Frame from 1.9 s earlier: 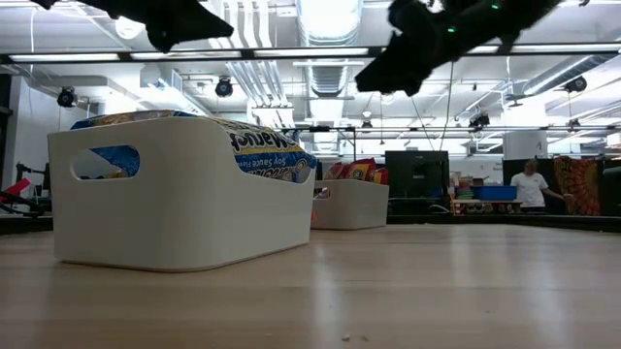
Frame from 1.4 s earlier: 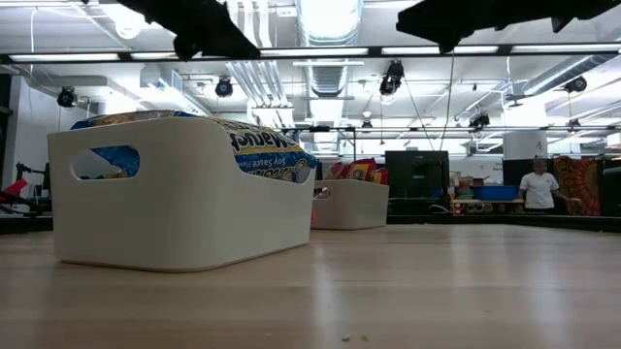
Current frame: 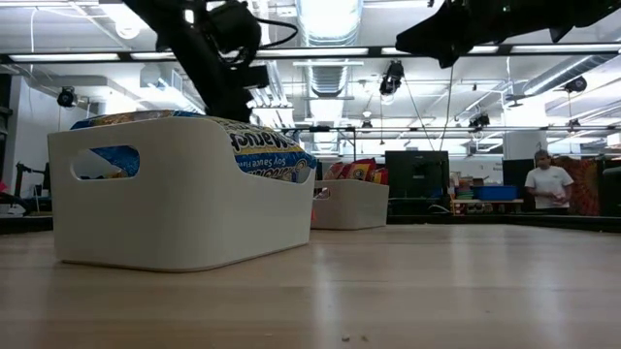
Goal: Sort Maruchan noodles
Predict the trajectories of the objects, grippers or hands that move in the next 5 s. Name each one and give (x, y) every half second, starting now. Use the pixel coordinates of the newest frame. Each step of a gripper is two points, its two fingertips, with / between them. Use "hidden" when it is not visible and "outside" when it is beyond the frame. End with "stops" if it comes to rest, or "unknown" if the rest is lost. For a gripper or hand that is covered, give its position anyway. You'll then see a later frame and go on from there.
robot's left gripper: (254, 149)/(256, 150) (259, 177)/(262, 182) (260, 200)/(263, 204) (256, 213)/(259, 217) (255, 203)/(255, 203) (256, 149)/(256, 149) (244, 169)/(251, 170) (254, 196)/(264, 201) (252, 213)/(260, 216) (256, 215)/(256, 216) (262, 162)/(262, 162)

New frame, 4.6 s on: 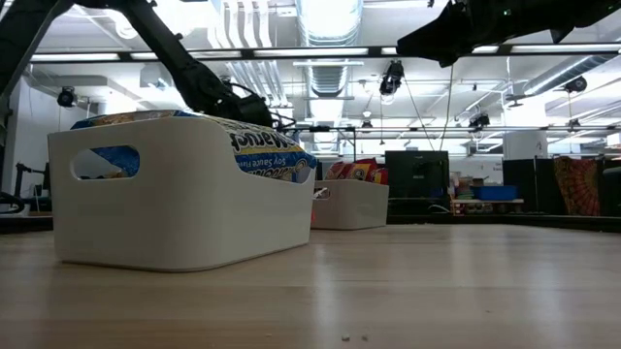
robot's left gripper: (256, 213)/(256, 213) (260, 146)/(260, 146) (193, 119)/(193, 119) (173, 149)/(173, 149) (183, 182)/(184, 182) (186, 169)/(191, 172) (202, 168)/(206, 169) (194, 185)/(196, 186) (191, 191)/(193, 192) (215, 147)/(217, 147) (246, 131)/(246, 131)

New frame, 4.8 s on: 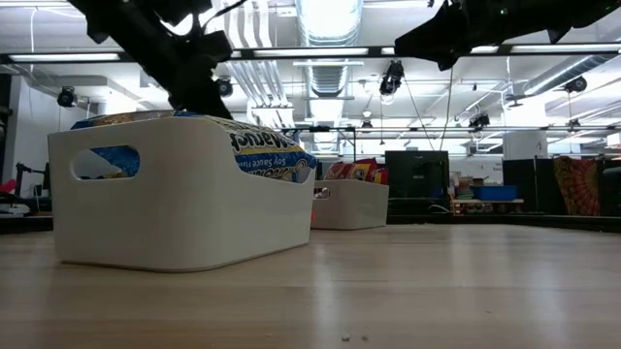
robot's left gripper: (236, 131)/(236, 130) (259, 148)/(259, 148) (262, 175)/(261, 173) (264, 203)/(261, 200) (267, 220)/(264, 217) (258, 223)/(257, 223) (248, 179)/(248, 179) (246, 197)/(247, 195) (253, 222)/(253, 219) (253, 220)/(254, 219) (255, 178)/(255, 178)

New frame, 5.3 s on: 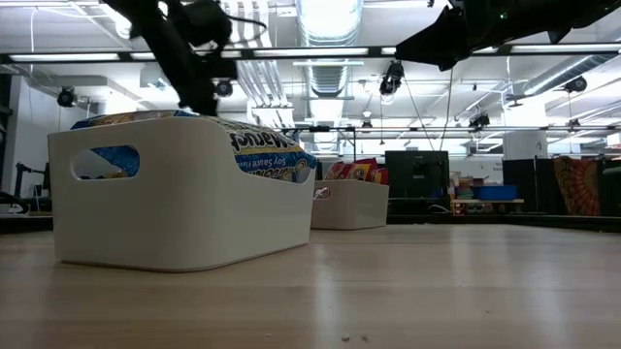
robot's left gripper: (225, 141)/(225, 141) (221, 120)/(221, 120) (219, 178)/(231, 178) (230, 200)/(244, 201) (237, 214)/(250, 215) (245, 211)/(246, 211) (243, 149)/(243, 149) (218, 107)/(218, 107) (213, 110)/(213, 110) (208, 104)/(208, 104) (212, 99)/(212, 99)
robot's right gripper: (394, 49)/(393, 55) (394, 49)/(393, 54) (394, 49)/(393, 55) (394, 49)/(393, 55) (395, 50)/(393, 55) (395, 50)/(393, 55) (395, 50)/(393, 56) (386, 56)/(389, 62) (310, 99)/(310, 99) (275, 159)/(275, 159) (261, 185)/(261, 185)

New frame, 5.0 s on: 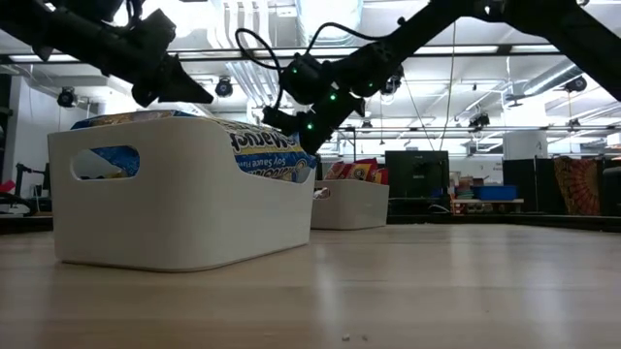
red Maruchan noodle packet: hidden hidden hidden hidden (339, 220) (371, 219) (392, 218) (392, 218) (390, 218) (383, 217) (382, 217)
white bin with red noodle packets: (345, 202) (349, 202) (354, 203) (359, 203) (365, 203) stops
robot's left gripper: (212, 99)/(212, 99) (213, 96)/(213, 96) (213, 97)/(213, 97) (213, 98)/(213, 98) (213, 98)/(213, 98) (215, 106)/(215, 106) (238, 83)/(238, 83) (277, 63)/(277, 63) (320, 95)/(320, 95) (338, 137)/(347, 127) (355, 183)/(375, 172)
robot's right gripper: (261, 185)/(261, 185) (257, 215)/(257, 215) (287, 226)/(287, 226) (339, 222)/(339, 222) (301, 210)/(301, 210) (377, 233)/(377, 233) (411, 158)/(411, 158) (420, 182)/(420, 182) (424, 220)/(424, 220) (436, 265)/(436, 265) (429, 255)/(429, 255)

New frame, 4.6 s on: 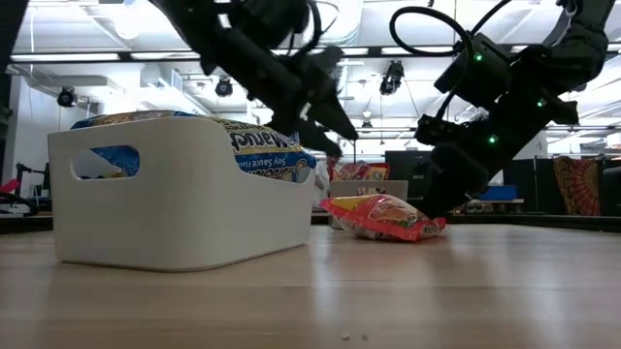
red Maruchan noodle packet: (382, 217) (382, 217) (385, 216) (389, 213) (383, 191) (320, 118) (231, 112) hidden hidden hidden hidden
robot's left gripper: (340, 147)/(353, 134) (356, 193)/(377, 182) (367, 214)/(389, 202) (382, 207)/(390, 203) (389, 171)/(389, 171) (335, 93)/(335, 93) (232, 88)/(232, 88) (186, 121)/(186, 121) (168, 140)/(168, 140) (185, 151)/(185, 151) (171, 157)/(173, 158)
robot's right gripper: (435, 264)/(435, 264) (429, 255)/(429, 255) (427, 254)/(428, 254) (420, 238)/(420, 238) (417, 142)/(417, 142) (418, 101)/(418, 101) (412, 108)/(412, 108) stops

